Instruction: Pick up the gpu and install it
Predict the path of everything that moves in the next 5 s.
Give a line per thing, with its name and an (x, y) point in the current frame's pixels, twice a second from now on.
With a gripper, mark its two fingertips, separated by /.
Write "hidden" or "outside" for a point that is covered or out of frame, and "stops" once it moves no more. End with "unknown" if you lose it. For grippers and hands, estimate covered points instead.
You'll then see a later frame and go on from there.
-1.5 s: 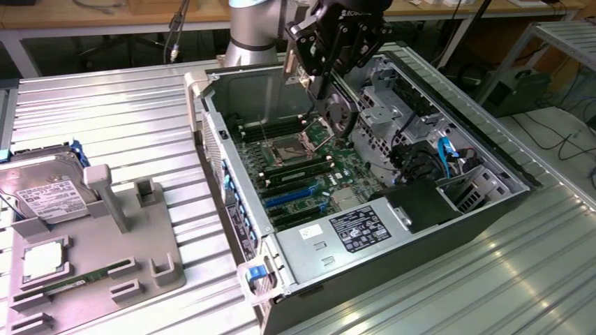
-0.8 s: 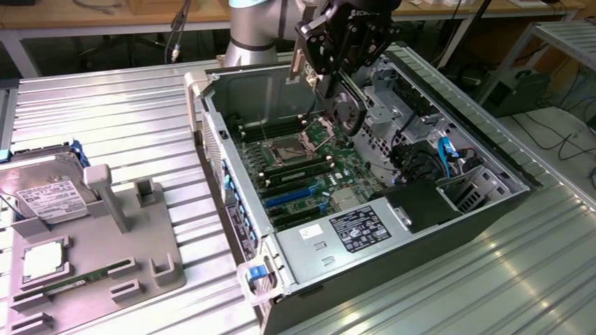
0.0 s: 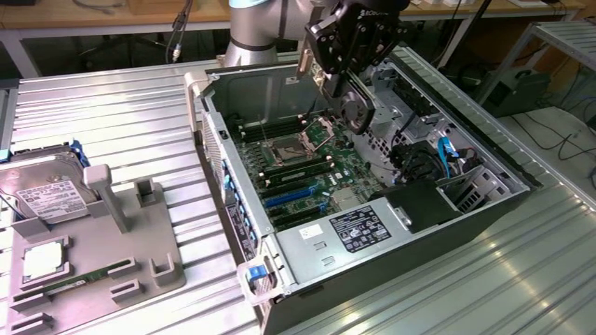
gripper: (345, 89)/(334, 91) (351, 89)/(340, 91) (355, 89)/(344, 91) stops

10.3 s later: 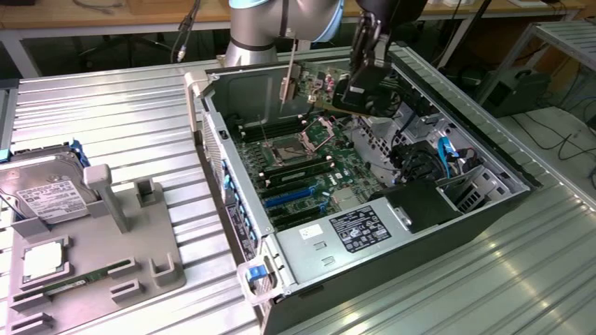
graphics card: (341, 90) (340, 91) (340, 92) (340, 93) (338, 97) (328, 114) (318, 131) (308, 147) (305, 154) (303, 157) (301, 161)
gripper: (350, 91)/(350, 100) (350, 92)/(351, 101) (350, 92)/(352, 101) (349, 93)/(352, 101) (348, 93)/(352, 102) (347, 94)/(352, 103) (331, 122)/(337, 131) (317, 137)/(323, 145) (306, 155)/(311, 164) (306, 158)/(310, 166) (306, 160)/(311, 169)

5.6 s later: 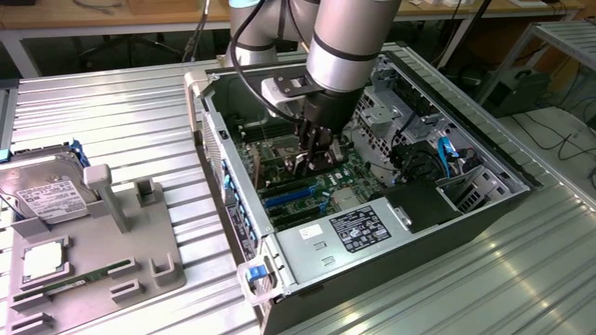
graphics card: (298, 165) (297, 167) (296, 170) (295, 173) (295, 174) (294, 176) (293, 178) (293, 180) stops
gripper: (304, 163)/(309, 172) (303, 165)/(308, 174) (302, 167)/(307, 176) (301, 169)/(306, 178) (300, 171)/(305, 179) (300, 173)/(305, 182) (299, 175)/(304, 183) (299, 177)/(303, 185) stops

